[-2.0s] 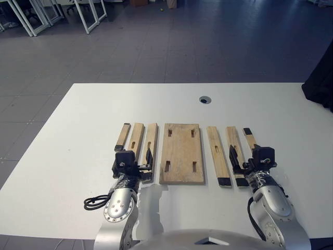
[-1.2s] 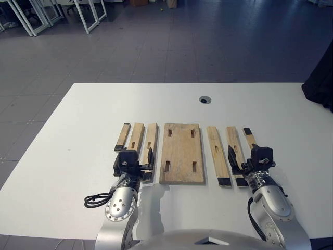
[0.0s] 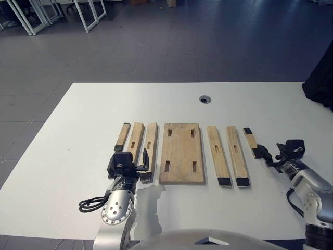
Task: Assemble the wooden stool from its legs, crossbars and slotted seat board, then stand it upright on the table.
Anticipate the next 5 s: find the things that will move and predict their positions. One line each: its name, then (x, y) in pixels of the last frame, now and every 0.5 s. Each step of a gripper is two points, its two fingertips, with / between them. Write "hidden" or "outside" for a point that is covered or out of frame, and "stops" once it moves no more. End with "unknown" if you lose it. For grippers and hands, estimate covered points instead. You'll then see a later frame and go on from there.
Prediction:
short wooden crossbar with black ends: (252, 143) (252, 143) (255, 142) (229, 111) (199, 94) (180, 101) (172, 103) (171, 104) (136, 119) (125, 130) (125, 136)
left gripper: (114, 152)/(145, 148) (116, 149)/(146, 145) (120, 147)/(151, 145) (149, 111)/(163, 102) (168, 87)/(171, 74) (171, 86)/(173, 76) (171, 86)/(172, 79) (170, 86)/(171, 82) (126, 97)/(136, 100) (115, 111)/(123, 112) (115, 118)/(123, 118)
right gripper: (258, 145)/(278, 143) (242, 151)/(262, 147) (252, 150)/(263, 147) (229, 120)/(238, 117) (201, 105)/(210, 101) (183, 112)/(192, 107) (174, 117)/(185, 110) (171, 120)/(185, 111) (194, 138)/(213, 130) (197, 140)/(216, 133) (196, 141)/(215, 132)

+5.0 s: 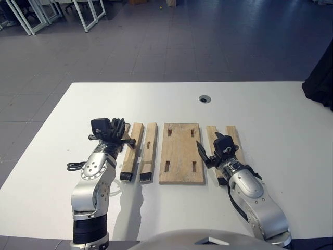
short wooden crossbar with black ends: (125, 136) (126, 135) (125, 137) (124, 136) (125, 136) (127, 135) (128, 135) (129, 138) (130, 138) (130, 138) (128, 109)
slotted wooden leg: (133, 151) (133, 149) (131, 151) (130, 151) (132, 151) (133, 151) (135, 151) (136, 153) (136, 153) (136, 153) (139, 125)
left gripper: (115, 118)/(123, 118) (114, 118)/(123, 118) (118, 121)/(125, 121) (116, 121)/(123, 120) (107, 112)/(123, 110) (99, 103)/(122, 101) (95, 96)/(123, 93) (105, 96)/(131, 94) (108, 130)/(135, 129) (110, 171)/(138, 172) (117, 160)/(143, 160)
right gripper: (196, 141)/(215, 132) (196, 141)/(214, 132) (196, 139)/(214, 131) (197, 139)/(215, 130) (197, 138)/(215, 129) (197, 137)/(216, 128) (197, 136)/(216, 127) (197, 135)/(216, 127) (199, 137)/(218, 129) (201, 140)/(221, 132) (207, 132)/(227, 125)

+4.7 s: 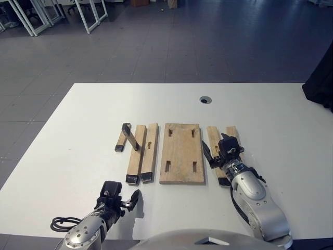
short wooden crossbar with black ends: (131, 137) (126, 91) (122, 44) (152, 27) (159, 40) (168, 55) (176, 65) (187, 62) (193, 70) (198, 83) (202, 95)
slotted wooden leg: (136, 153) (141, 107) (146, 60) (185, 44) (195, 55) (204, 69) (210, 79) (220, 79) (223, 86) (224, 96) (225, 106)
wooden seat board with four slots: (182, 153) (182, 153) (182, 153) (182, 153) (182, 153) (182, 153) (182, 153) (182, 153) (181, 158) (179, 164) (177, 170)
left gripper: (111, 188)/(139, 190) (121, 141)/(145, 141) (131, 94)/(151, 92) (166, 81)/(178, 79) (172, 95)/(180, 92) (179, 108)/(186, 105) (184, 116)/(191, 114) (166, 106)/(175, 102) (160, 120)/(168, 122) (157, 142)/(164, 152) (155, 163)/(160, 182)
right gripper: (202, 141)/(222, 133) (210, 126)/(231, 120) (218, 111)/(239, 106) (202, 72)/(210, 78) (195, 63)/(195, 74) (185, 80)/(186, 86) (185, 85)/(186, 90) (195, 82)/(196, 86) (199, 89)/(202, 92) (202, 100)/(206, 100) (205, 110)/(211, 108)

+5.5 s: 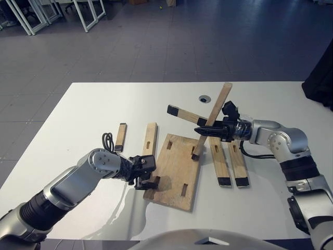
short wooden crossbar with black ends: (188, 116) (186, 118) (184, 124) (188, 122) (189, 118) (195, 116) (197, 119) stops
slotted wooden leg: (212, 120) (210, 119) (209, 126) (213, 125) (214, 121) (219, 119) (222, 123) (219, 124) (221, 123) stops
wooden seat board with four slots: (176, 171) (177, 170) (177, 170) (178, 168) (180, 166) (182, 166) (183, 167) stops
left gripper: (155, 163)/(159, 183) (156, 161)/(160, 179) (156, 160)/(159, 178) (156, 158)/(160, 177) (158, 157)/(162, 175) (159, 157)/(165, 175) (159, 157)/(165, 175) (159, 157)/(165, 174) (160, 157)/(167, 174) (161, 156)/(168, 173) (155, 157)/(166, 173)
right gripper: (194, 130)/(201, 125) (194, 131)/(201, 126) (191, 138)/(201, 129) (195, 135)/(204, 127) (200, 140)/(209, 127) (239, 79)/(262, 67) (234, 53)/(260, 58) (218, 58)/(241, 68) (218, 45)/(241, 57) (226, 44)/(249, 59) (262, 69)/(287, 81)

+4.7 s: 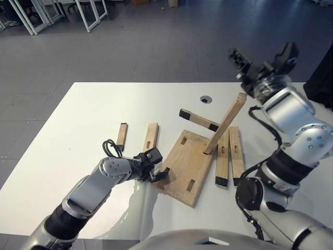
short wooden crossbar with black ends: (199, 120) (195, 122) (194, 122) (194, 122) (196, 122) (196, 122) (197, 122) (196, 122) (190, 122) (184, 122) (184, 122)
slotted wooden leg: (225, 124) (221, 125) (220, 126) (220, 126) (221, 127) (222, 127) (223, 127) (222, 126) (216, 120) (209, 115) (209, 115)
slotted wooden leg: (148, 152) (148, 152) (148, 152) (148, 152) (148, 152) (148, 152) (148, 152) (149, 151) (154, 148) (160, 147) (160, 147)
wooden seat board with four slots: (186, 168) (183, 169) (182, 170) (182, 170) (182, 169) (182, 169) (182, 169) (183, 169) (187, 169) (194, 170) (194, 170)
slotted wooden leg: (237, 156) (236, 156) (236, 156) (237, 155) (240, 154) (239, 153) (244, 151) (246, 147) (249, 138) (249, 104) (221, 22)
left gripper: (161, 156)/(168, 173) (152, 158)/(165, 172) (150, 159)/(164, 171) (150, 158)/(164, 171) (149, 155)/(164, 169) (139, 140)/(161, 151) (122, 161)/(140, 176) (134, 169)/(148, 184) (152, 169)/(160, 186) (164, 154)/(170, 171) (157, 93)/(161, 101)
right gripper: (231, 49)/(252, 65) (265, 92)/(291, 101) (234, 160)/(259, 160) (232, 173)/(253, 173) (237, 170)/(254, 171) (237, 168)/(252, 167) (242, 166)/(257, 165) (244, 163)/(259, 162) (246, 153)/(261, 152) (246, 125)/(263, 123) (227, 63)/(246, 57)

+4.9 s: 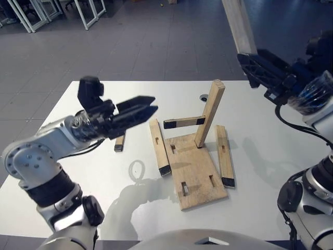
slotted wooden leg: (237, 16) (158, 47) (143, 61) (131, 80) (127, 113) (142, 123) (149, 129) (153, 128) (155, 126) (158, 125) (160, 122)
left gripper: (155, 98)/(158, 107) (164, 72)/(171, 77) (165, 71)/(162, 75) (161, 78)/(154, 82) (146, 110)/(151, 118) (157, 120)/(162, 129) (162, 127)/(167, 137) (164, 127)/(169, 138) (165, 126)/(171, 137) (168, 125)/(173, 135) (169, 123)/(175, 133)
right gripper: (238, 54)/(259, 49) (183, 97)/(198, 85) (181, 116)/(191, 99) (184, 141)/(190, 120) (197, 182)/(206, 160) (194, 192)/(203, 167) (194, 196)/(202, 170) (193, 194)/(201, 169) (180, 135)/(190, 124) (173, 108)/(183, 105) (191, 123)/(200, 118)

